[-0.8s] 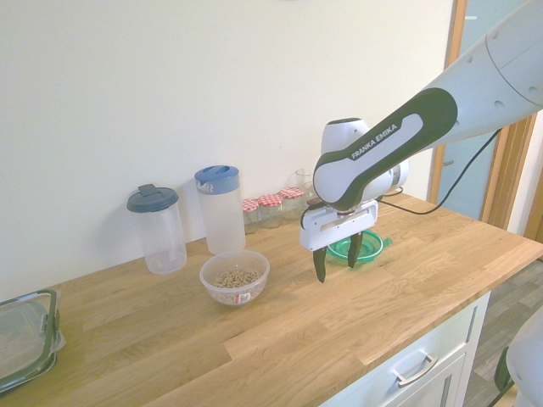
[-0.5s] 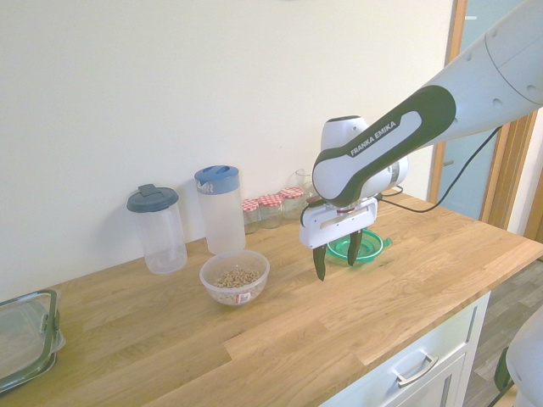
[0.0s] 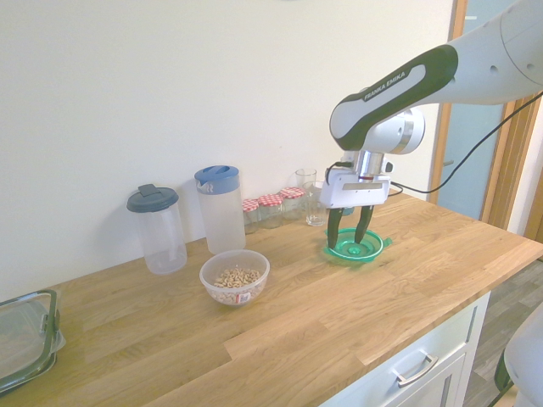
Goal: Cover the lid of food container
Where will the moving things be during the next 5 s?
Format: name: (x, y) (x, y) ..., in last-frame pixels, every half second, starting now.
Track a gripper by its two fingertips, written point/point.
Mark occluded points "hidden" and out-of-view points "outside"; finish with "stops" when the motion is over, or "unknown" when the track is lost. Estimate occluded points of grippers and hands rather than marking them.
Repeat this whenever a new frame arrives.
green plastic lid: (356, 244) (356, 244) (356, 244) (356, 244) (355, 244) (355, 244) (355, 244) (355, 244) (359, 237) (356, 205) (343, 195)
robot gripper: (332, 248)/(357, 243) (356, 227)/(379, 231) (356, 229)/(378, 233) (354, 232)/(375, 237) (353, 234)/(375, 239) (358, 237)/(378, 241) (363, 241)/(377, 242) (364, 246)/(372, 244) (370, 239)/(375, 237) (367, 201)/(371, 197) (353, 186)/(357, 181)

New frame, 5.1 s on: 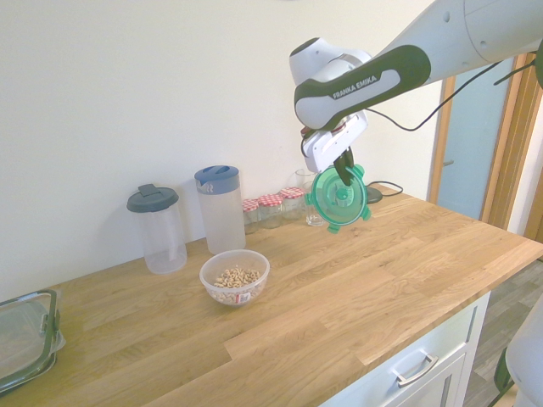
green plastic lid: (339, 196) (328, 198) (302, 207) (269, 219) (256, 231) (245, 240) (240, 247) (235, 253) (233, 258) (231, 265) (232, 276)
robot gripper: (349, 186)/(352, 181) (336, 186)/(340, 181) (301, 195)/(308, 188) (262, 210)/(271, 201) (246, 224)/(254, 215) (235, 236)/(241, 227) (229, 244)/(235, 235) (223, 251)/(229, 241) (220, 258)/(226, 246) (222, 283)/(232, 244) (238, 306)/(250, 250)

